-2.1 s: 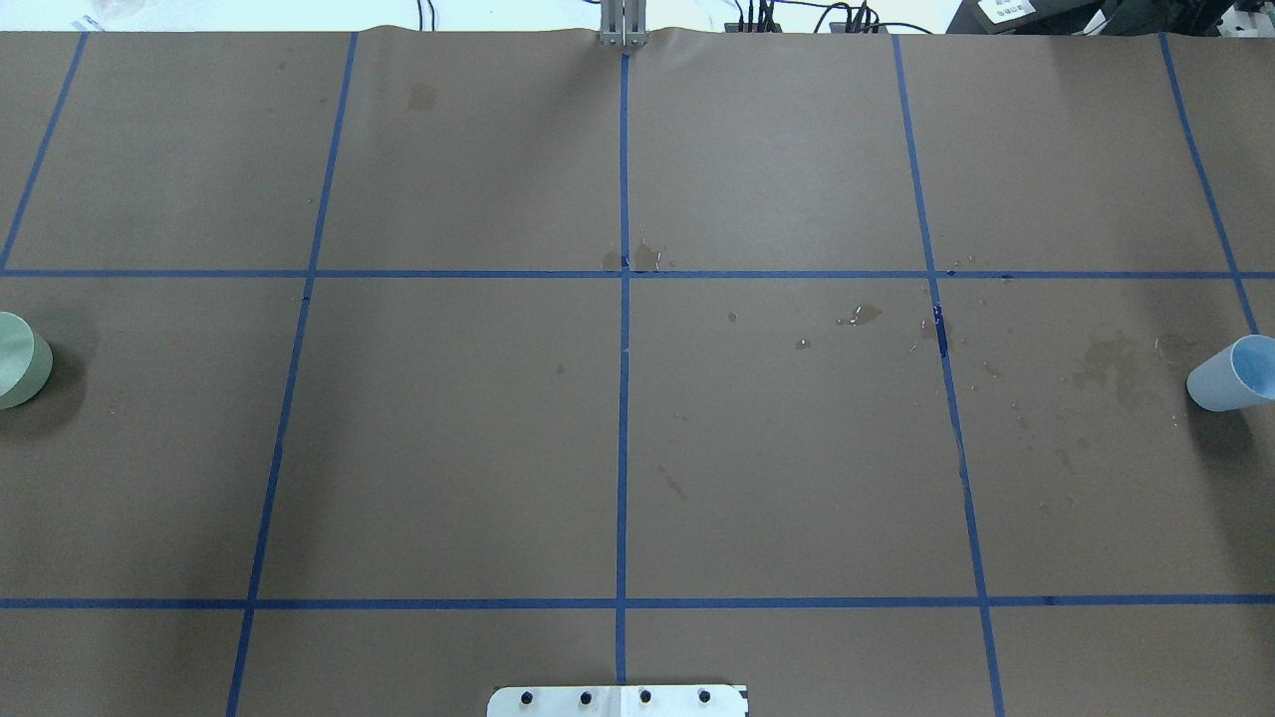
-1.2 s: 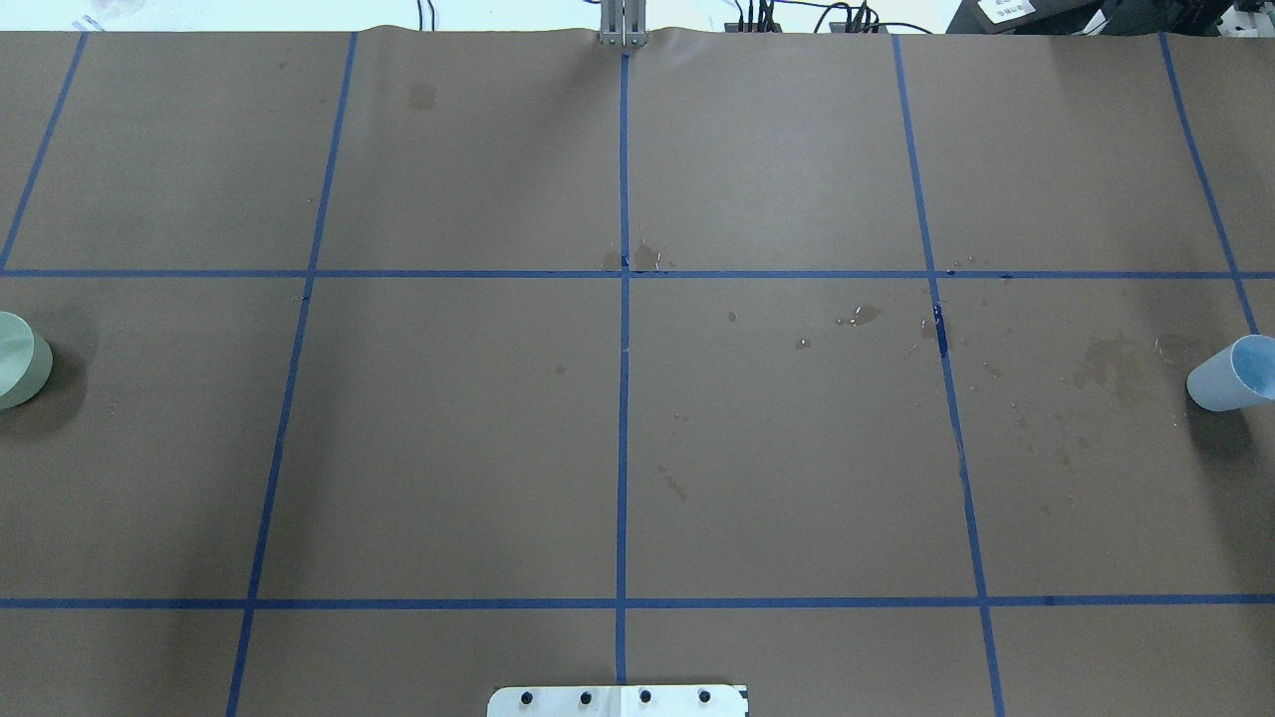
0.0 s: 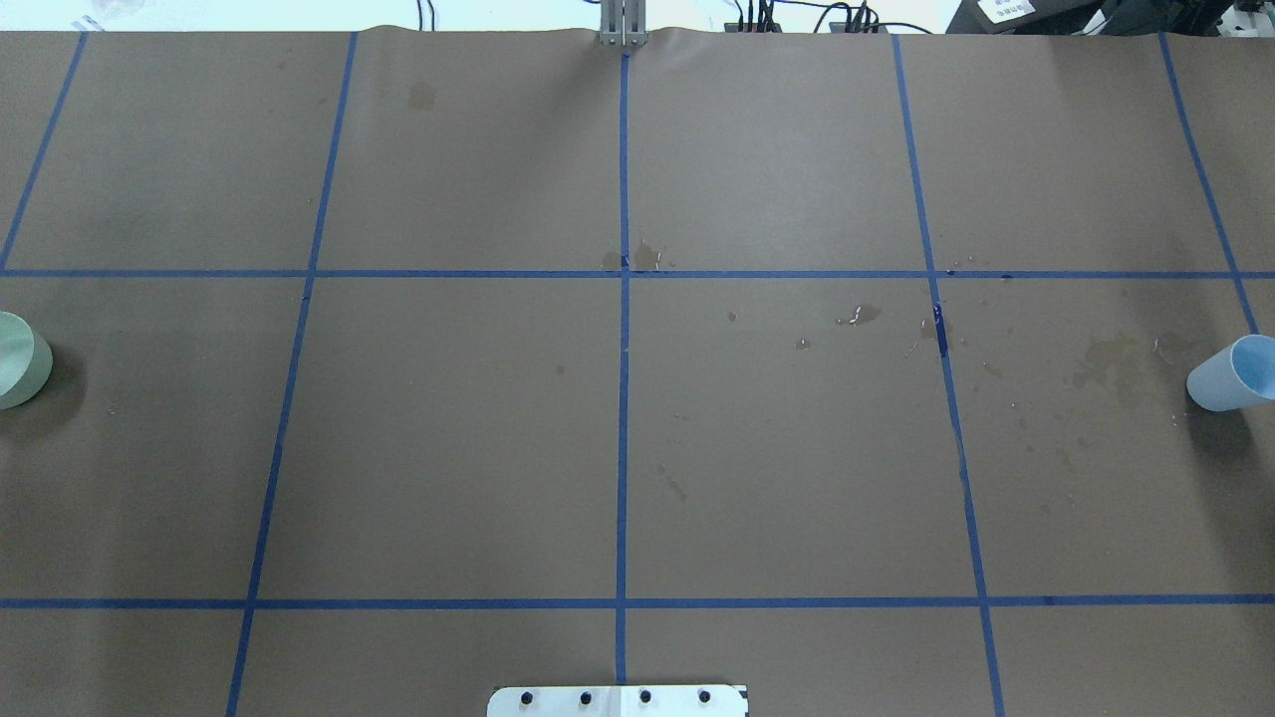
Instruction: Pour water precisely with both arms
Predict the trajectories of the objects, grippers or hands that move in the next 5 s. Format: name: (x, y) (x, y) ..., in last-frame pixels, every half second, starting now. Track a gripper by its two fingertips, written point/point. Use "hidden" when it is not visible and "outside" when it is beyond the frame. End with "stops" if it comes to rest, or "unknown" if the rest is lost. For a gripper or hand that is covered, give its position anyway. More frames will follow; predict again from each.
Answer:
pale green bowl: (4, 361) (4, 361) (4, 361) (20, 342) (50, 307) (161, 249) (328, 175) (514, 264) (606, 315) (622, 329) (624, 331)
robot's left gripper: outside outside outside outside outside (77, 218)/(79, 218) (282, 188)/(284, 188) (469, 283)/(472, 282) (557, 331)/(560, 330) (576, 348)/(582, 346) (560, 346)/(615, 322)

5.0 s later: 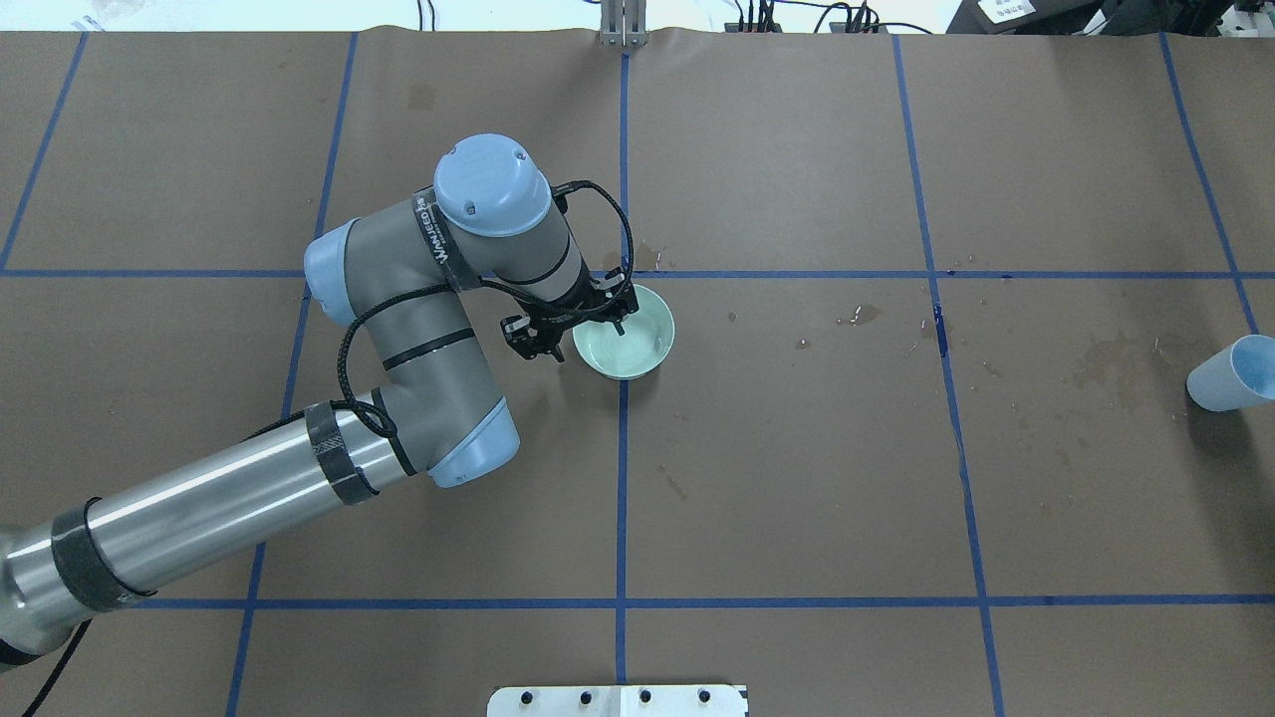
robot's left gripper: (561, 349)/(613, 327) (490, 254)/(565, 220) (400, 209)/(482, 177) (373, 208)/(455, 176) (361, 216)/(442, 184) (357, 218)/(439, 187) (354, 221)/(436, 190) (347, 225)/(429, 194) (346, 226)/(428, 195) (343, 230)/(424, 199) (340, 234)/(421, 203)
robot's right gripper: outside outside outside outside outside outside outside (1223, 375)/outside (1214, 381)/outside stops

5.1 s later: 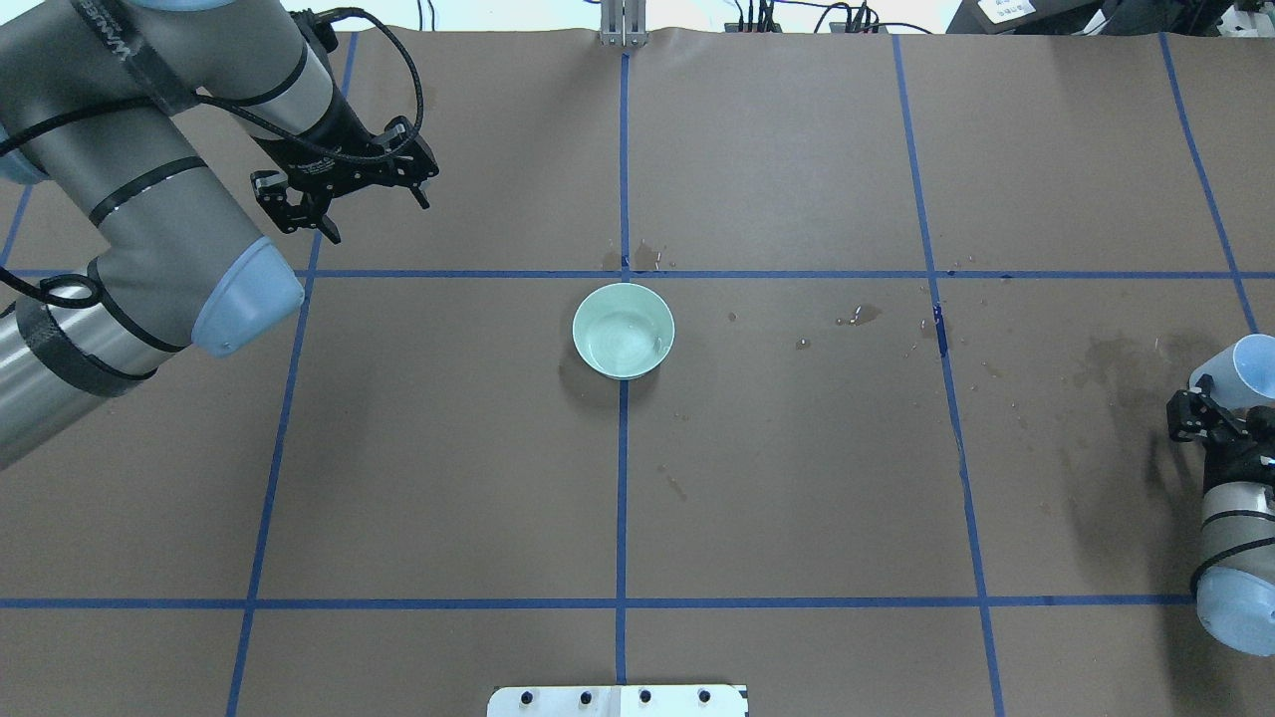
light blue cup: (1235, 372) (1235, 372) (1235, 372) (1235, 372) (1236, 372) (1240, 372) (1242, 369) (1246, 359) (1242, 329) (1216, 271) (1154, 228)
robot's right gripper: (1209, 380)/outside (1205, 377)/outside (1201, 375)/outside (1193, 374)/outside (1202, 368)/outside (1212, 362)/outside (1212, 354)/outside (1212, 349)/outside (1216, 319)/outside (1174, 262)/(1243, 273) (1108, 219)/(1172, 227)

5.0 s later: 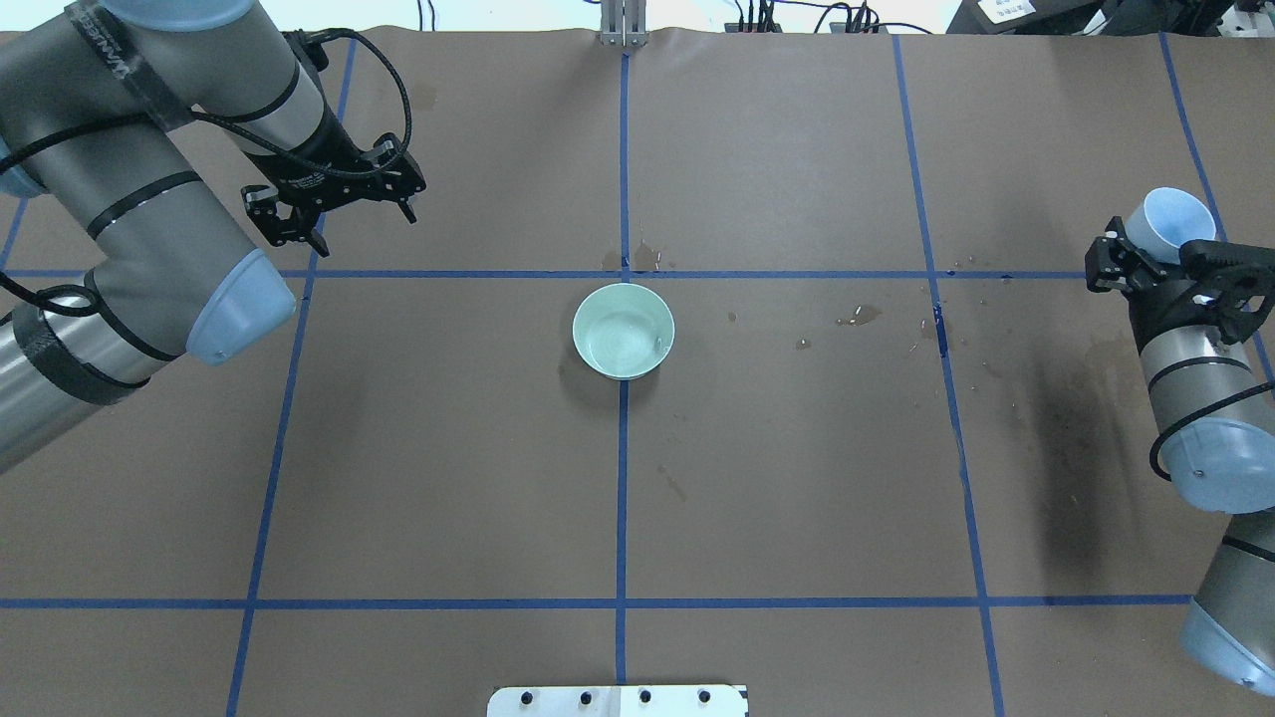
light blue cup: (1163, 229) (1071, 220) (931, 215) (812, 235) (761, 270) (719, 293) (685, 302) (671, 319) (668, 344) (668, 358) (663, 368)
robot's left gripper: (328, 247)/(408, 217) (324, 242)/(405, 214) (302, 221)/(384, 195) (274, 203)/(358, 181) (261, 194)/(345, 172) (251, 200)/(335, 179) (235, 209)/(319, 190) (224, 206)/(308, 187) (219, 208)/(303, 190) (208, 210)/(292, 193) (201, 215)/(285, 198)
robot's right gripper: (1116, 222)/(1181, 231) (1026, 222)/(1083, 213) (874, 224)/(922, 201) (763, 258)/(805, 228) (728, 299)/(768, 263) (678, 325)/(719, 287) (659, 330)/(700, 289) (651, 349)/(691, 305) (653, 380)/(690, 334) (661, 403)/(697, 358) (647, 399)/(684, 355)

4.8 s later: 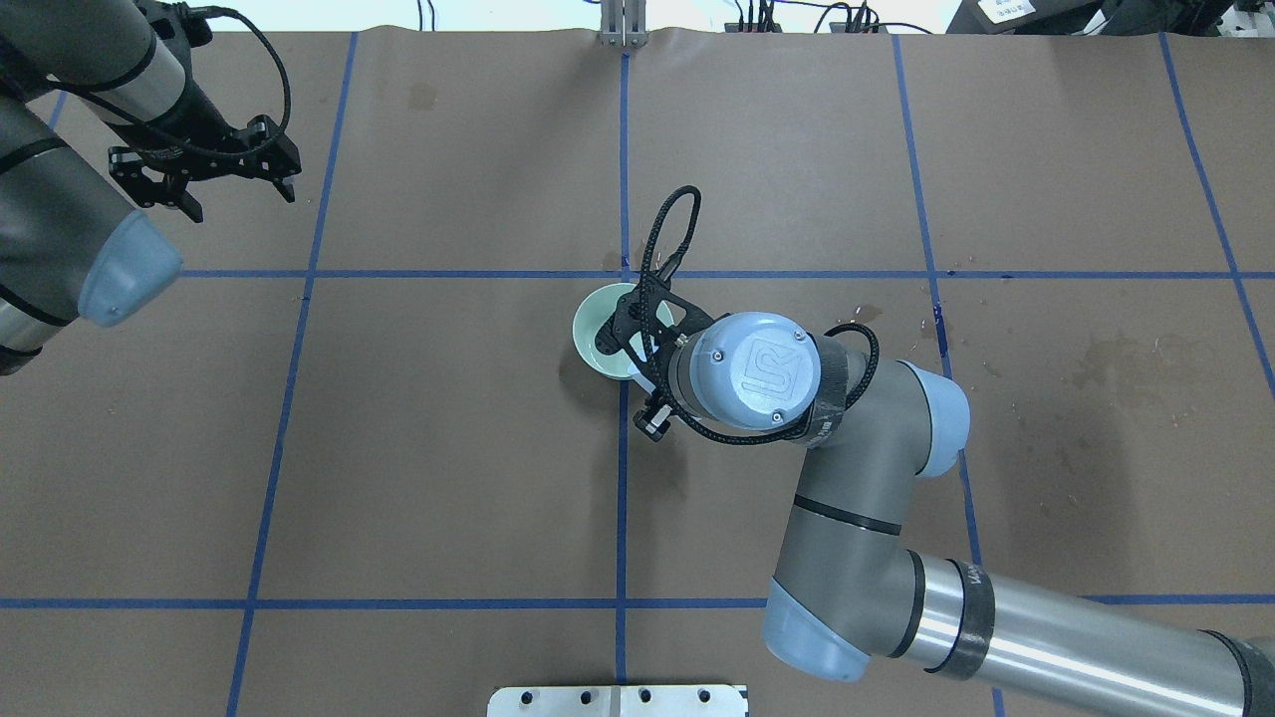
light blue cup: (665, 364) (660, 372) (664, 372) (670, 365) (660, 351) (646, 316) (714, 258) (916, 194) (1073, 184) (1178, 193) (1205, 223)
robot's right gripper: (654, 402)/(690, 357) (645, 397)/(681, 353) (642, 393)/(678, 349) (649, 383)/(684, 337) (639, 374)/(675, 329) (615, 349)/(656, 307) (686, 275)/(740, 240) (887, 203)/(956, 189) (1073, 172)/(1146, 181) (1147, 188)/(1213, 210) (1176, 210)/(1238, 236)

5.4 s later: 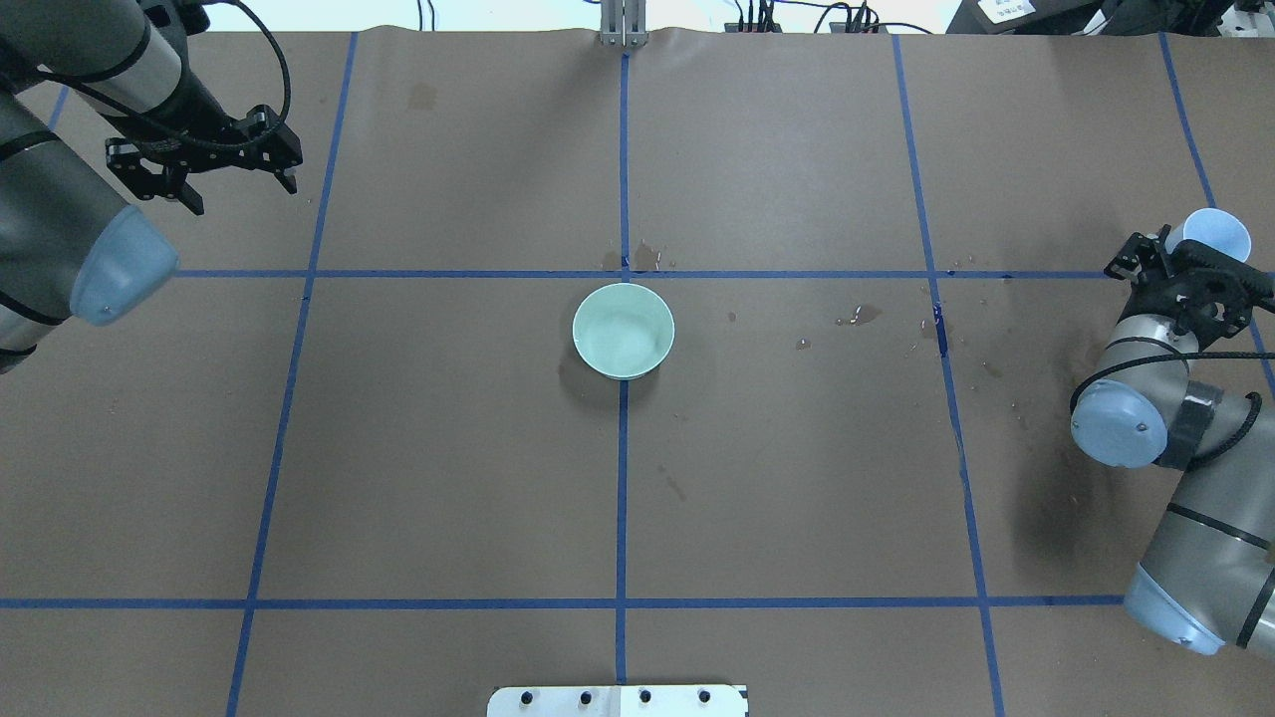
light blue cup: (1201, 245) (1194, 267) (1195, 278) (1196, 290) (1206, 305) (1211, 317) (1210, 323) (1209, 328) stops
robot's right gripper: (1169, 232)/(1226, 260) (1162, 253)/(1218, 280) (1164, 265)/(1219, 292) (1165, 277)/(1221, 303) (1176, 292)/(1233, 318) (1181, 303)/(1238, 329) (1181, 310)/(1238, 335) (1184, 312)/(1243, 338) (1177, 311)/(1250, 343) stops

